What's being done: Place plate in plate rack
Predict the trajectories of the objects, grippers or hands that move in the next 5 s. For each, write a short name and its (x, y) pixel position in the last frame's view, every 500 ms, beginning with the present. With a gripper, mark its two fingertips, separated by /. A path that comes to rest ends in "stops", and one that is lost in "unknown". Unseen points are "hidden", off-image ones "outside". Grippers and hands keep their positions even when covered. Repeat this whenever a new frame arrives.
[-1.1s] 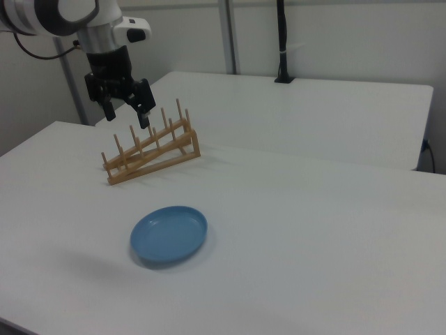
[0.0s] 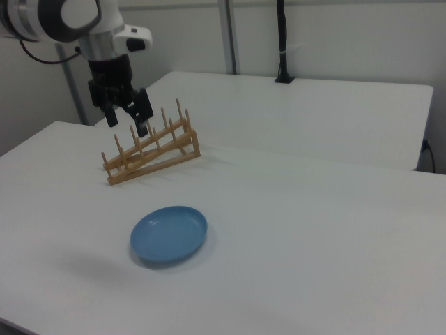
blue plate: (169, 234) (169, 234) (169, 234) (169, 234) (169, 234) (170, 233) (171, 230) (178, 210) (178, 169) (174, 113) (167, 88)
black robot gripper: (113, 126)/(143, 135) (137, 177)/(160, 189) (159, 218)/(182, 229) (179, 243)/(209, 252) (184, 244)/(205, 251) (189, 244)/(201, 250) (194, 241)/(199, 245) (200, 213)/(205, 217) (199, 168)/(204, 171) (193, 111)/(198, 115) (182, 82)/(187, 84)

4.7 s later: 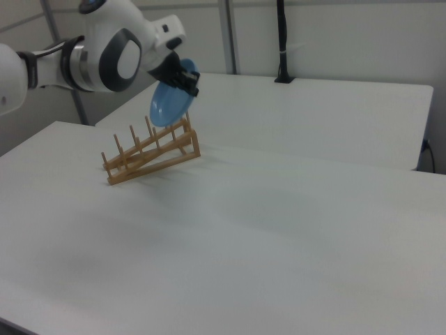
blue plate: (173, 93) (164, 86) (164, 86) (163, 86) (163, 87) (161, 94) (160, 100) (162, 110) (163, 116) stops
black robot gripper: (191, 91)/(196, 94) (178, 77)/(182, 78) (175, 78)/(179, 79) (172, 80)/(176, 81) (169, 81)/(173, 82) (167, 87)/(171, 88) (165, 93)/(169, 94) (162, 86)/(170, 88) (153, 79)/(164, 83) (136, 74)/(146, 81) (108, 95)/(115, 103)

